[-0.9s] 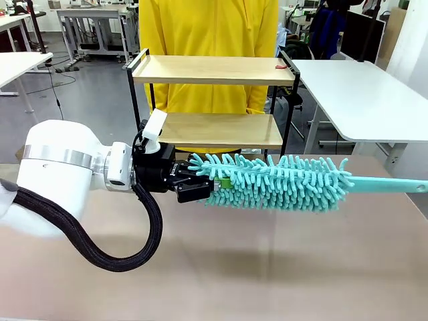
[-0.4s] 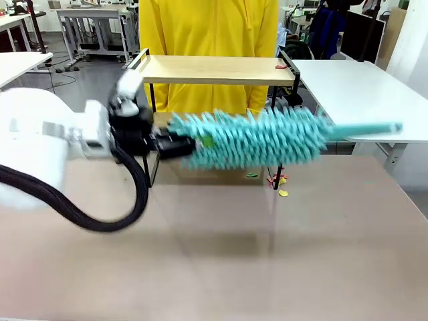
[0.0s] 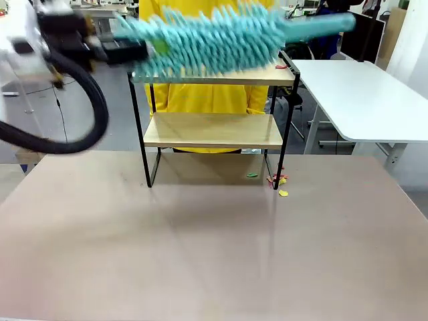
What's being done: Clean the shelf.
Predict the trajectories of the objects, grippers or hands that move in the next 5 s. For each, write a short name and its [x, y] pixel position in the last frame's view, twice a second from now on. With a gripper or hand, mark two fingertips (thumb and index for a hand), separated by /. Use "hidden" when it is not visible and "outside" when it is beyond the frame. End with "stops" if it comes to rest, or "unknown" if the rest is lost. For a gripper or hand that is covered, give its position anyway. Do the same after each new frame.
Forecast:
turquoise microfiber duster: [218, 41] [108, 13] [45, 33] [39, 70] [45, 92] [46, 96] [47, 96] stops
human hand: outside outside outside outside outside [136, 142]/[131, 148] [123, 126]/[122, 134] [101, 98]/[107, 109] [83, 76]/[94, 90] stops
robot's left gripper: [161, 34]/[160, 32] [71, 3]/[66, 2] [1, 26]/outside [10, 70]/[3, 69] [31, 95]/[24, 95] [34, 96]/[27, 95] [34, 96]/[27, 95] [34, 96]/[27, 95] [43, 97]/[13, 94] [41, 89]/[1, 85] [2, 33]/outside

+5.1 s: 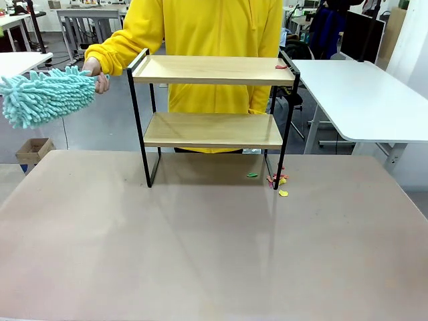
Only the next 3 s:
turquoise microfiber duster: [51, 95] [51, 94] [52, 97] [54, 99] [61, 105] [82, 122] hidden
human hand: [85, 76]/[96, 90] [85, 75]/[96, 89] [88, 78]/[98, 92] [91, 82]/[100, 95] [91, 86]/[99, 98] [82, 92]/[89, 98] outside

